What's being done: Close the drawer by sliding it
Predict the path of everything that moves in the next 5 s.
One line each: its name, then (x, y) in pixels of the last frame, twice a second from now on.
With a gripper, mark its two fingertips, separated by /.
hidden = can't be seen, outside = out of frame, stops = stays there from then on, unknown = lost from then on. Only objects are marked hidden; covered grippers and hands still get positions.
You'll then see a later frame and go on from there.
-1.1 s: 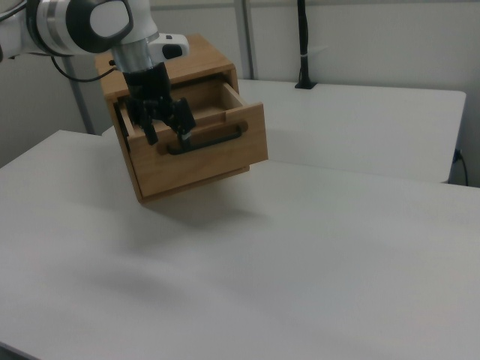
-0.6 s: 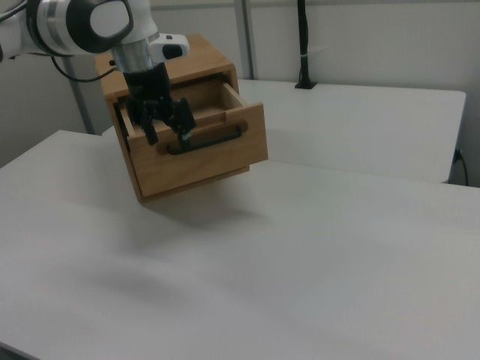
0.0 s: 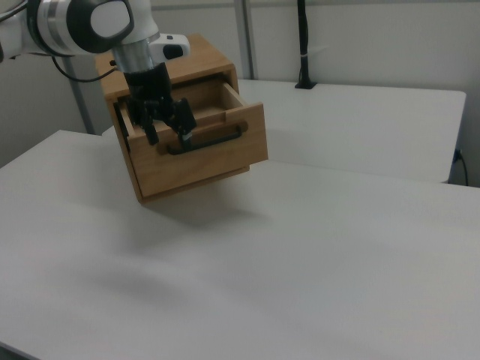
wooden drawer with black handle: (189, 133) (189, 133) (189, 133) (188, 132) (188, 130) (187, 129) (183, 123) (179, 115) (176, 109) stops
robot gripper: (154, 143)/(187, 139) (158, 149)/(197, 149) (190, 157)/(213, 157) (198, 154)/(214, 155) (202, 149)/(213, 151) (207, 145)/(212, 147) (201, 137)/(206, 138) (192, 128)/(199, 129) (185, 121)/(194, 121) stops

